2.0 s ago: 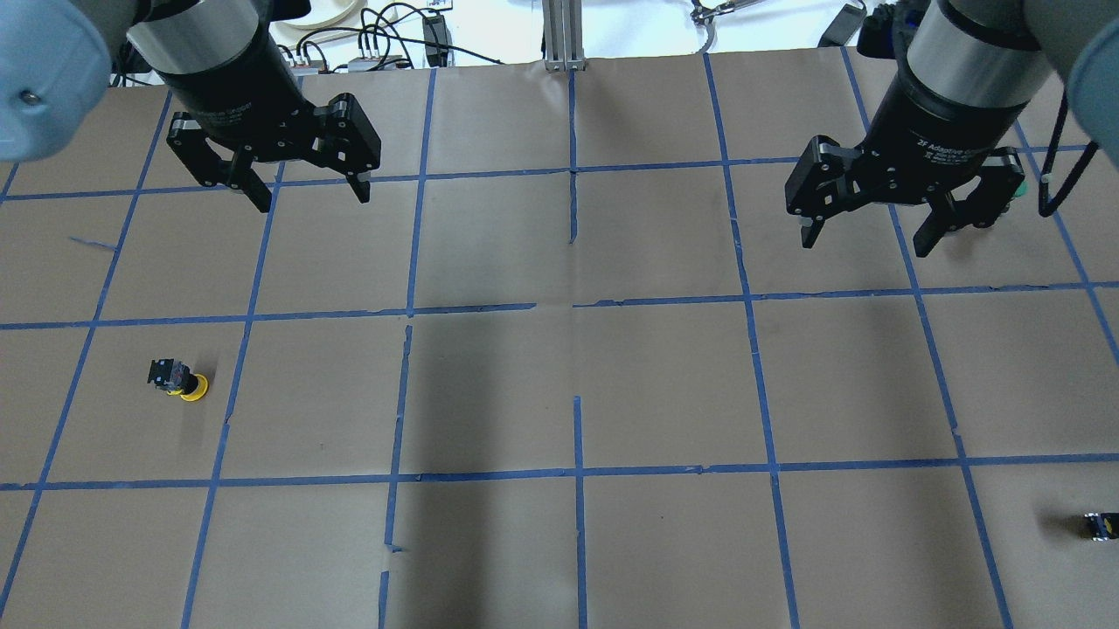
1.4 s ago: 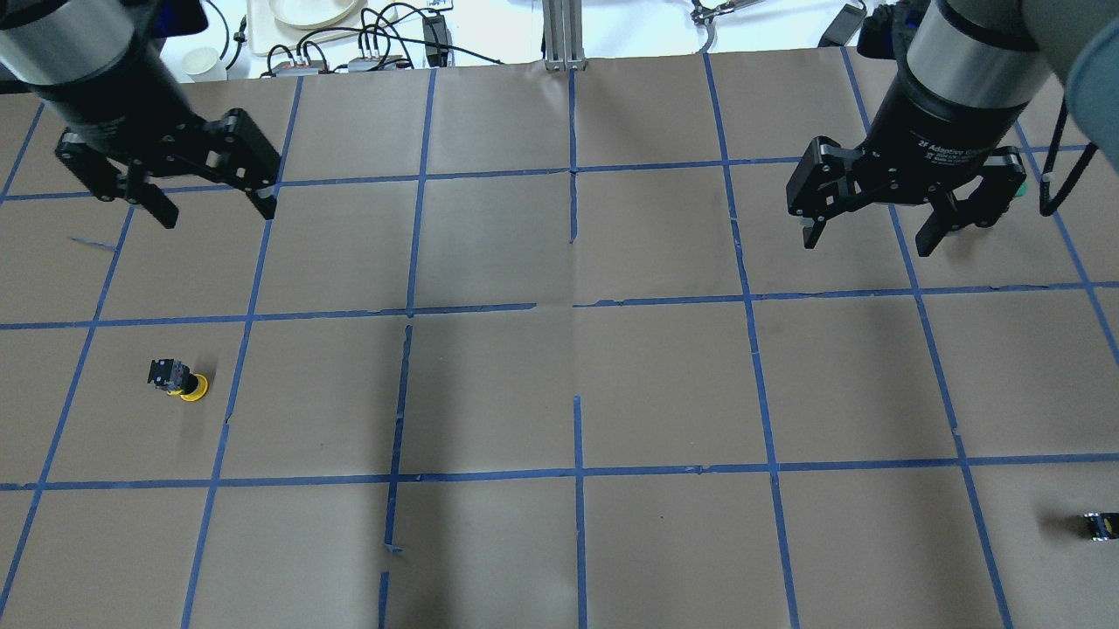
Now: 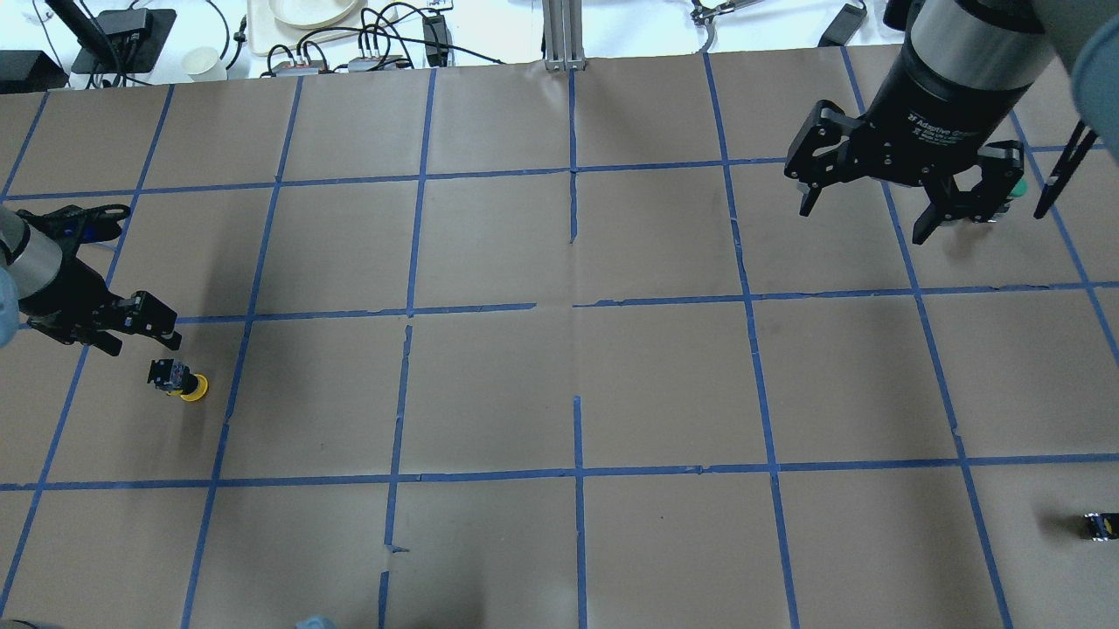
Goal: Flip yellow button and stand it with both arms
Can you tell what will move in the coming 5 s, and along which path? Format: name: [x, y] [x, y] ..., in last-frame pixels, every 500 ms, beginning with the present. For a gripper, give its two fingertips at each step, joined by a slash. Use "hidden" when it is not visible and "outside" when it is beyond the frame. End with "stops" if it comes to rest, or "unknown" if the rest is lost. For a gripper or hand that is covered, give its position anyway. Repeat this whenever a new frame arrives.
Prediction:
yellow push button: [178, 379] [180, 379] [181, 379] [201, 373] [250, 356] [315, 331] [381, 306] [464, 267] [550, 225] [585, 212] [607, 206]
robot's left gripper: [120, 350]/[175, 343] [147, 371]/[201, 365] [162, 376]/[190, 373] [169, 371]/[190, 369] [233, 353]/[248, 347] [298, 338]/[306, 328] [364, 317]/[365, 304] [453, 267]/[451, 254] [534, 234]/[531, 220] [564, 219]/[561, 204] [591, 216]/[588, 201]
robot's right gripper: [806, 208]/[908, 234] [810, 214]/[913, 241] [792, 221]/[893, 251] [756, 230]/[854, 273] [710, 211]/[790, 280] [654, 185]/[715, 269] [636, 169]/[689, 255] [628, 171]/[676, 255] [616, 179]/[661, 262] [609, 162]/[649, 246] [606, 145]/[639, 228]

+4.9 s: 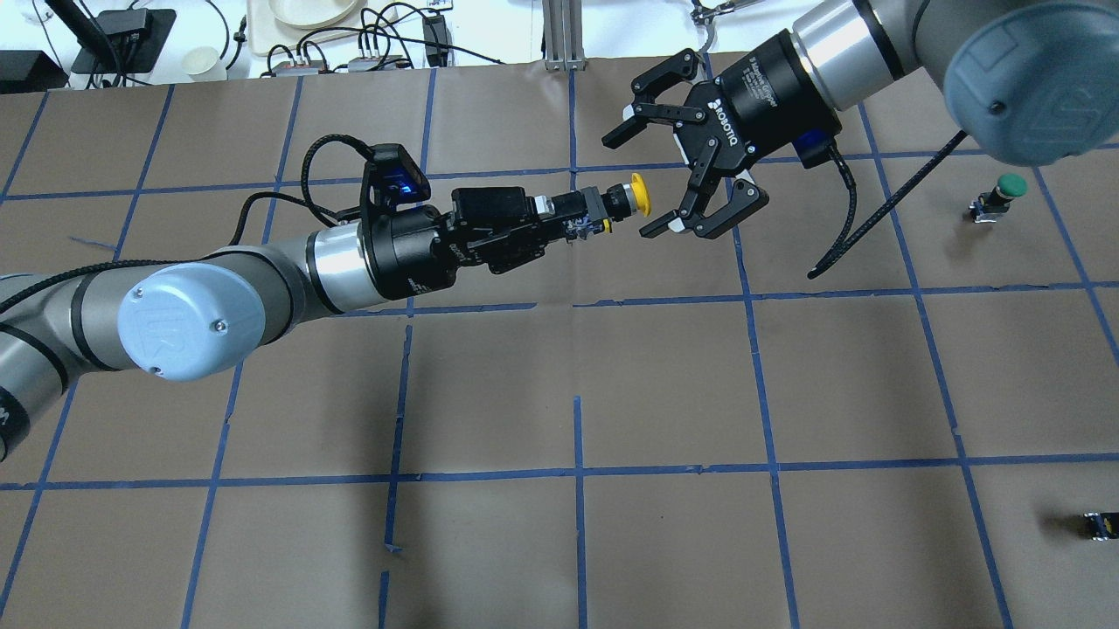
yellow push button: [607, 206] [609, 204] [611, 202] [612, 199] [612, 195] [612, 191] [646, 190] [766, 213] [893, 237] [988, 250] [1020, 273]
robot's left gripper: [587, 217]/[584, 202] [594, 215]/[591, 200] [594, 212]/[591, 197] [593, 210]/[590, 195] [594, 209]/[591, 194] [591, 217]/[584, 187] [584, 211]/[576, 153] [533, 196]/[567, 131] [405, 208]/[472, 177] [303, 214]/[385, 205] [279, 223]/[365, 220]
robot's right gripper: [606, 148]/[640, 231] [620, 141]/[651, 223] [623, 143]/[651, 220] [621, 154]/[643, 216] [621, 167]/[634, 204] [622, 165]/[635, 202] [653, 150]/[668, 187] [752, 187]/[780, 212] [882, 190]/[915, 200] [965, 213]/[997, 216] [1035, 251]/[1066, 251]

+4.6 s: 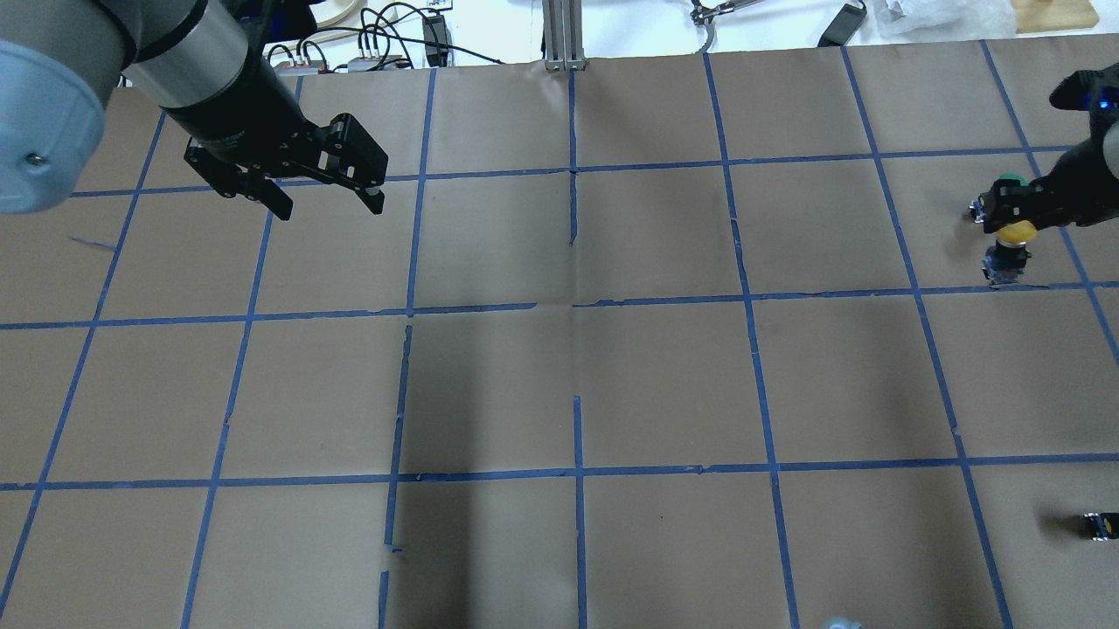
yellow push button: [1009, 253] [1023, 279] [1037, 305] [1045, 321] stops
robot's left gripper: [295, 214]/[378, 208] [274, 224]/[360, 222] stops
robot's right gripper: [985, 222]/[1018, 224] [1037, 256]/[1067, 256] [1034, 281]/[1062, 283] [1028, 291]/[1055, 292] [1030, 294]/[1057, 295] [1028, 296]/[1055, 297] [1027, 298]/[1054, 299] [1022, 298]/[1064, 301] [1028, 296]/[1076, 299] [1064, 277]/outside [1080, 226]/outside

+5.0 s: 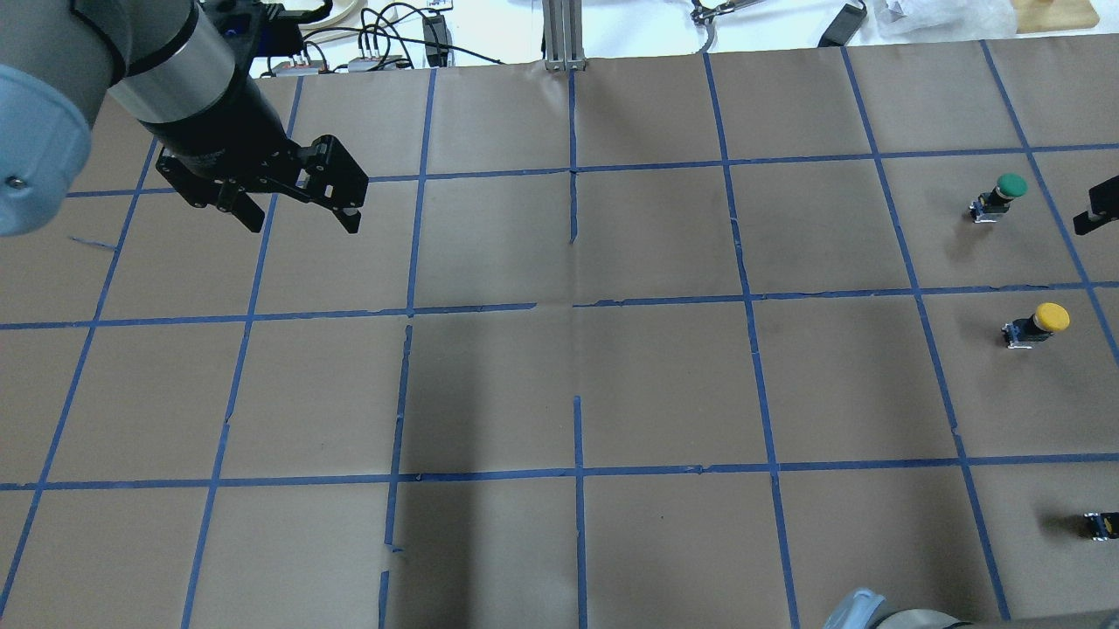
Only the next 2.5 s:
robot's right gripper: [1077, 224]/outside [981, 196]/[1069, 210] [882, 204]/[981, 219] [798, 226]/[900, 239] [763, 263]/[863, 271] [791, 264]/[892, 276]

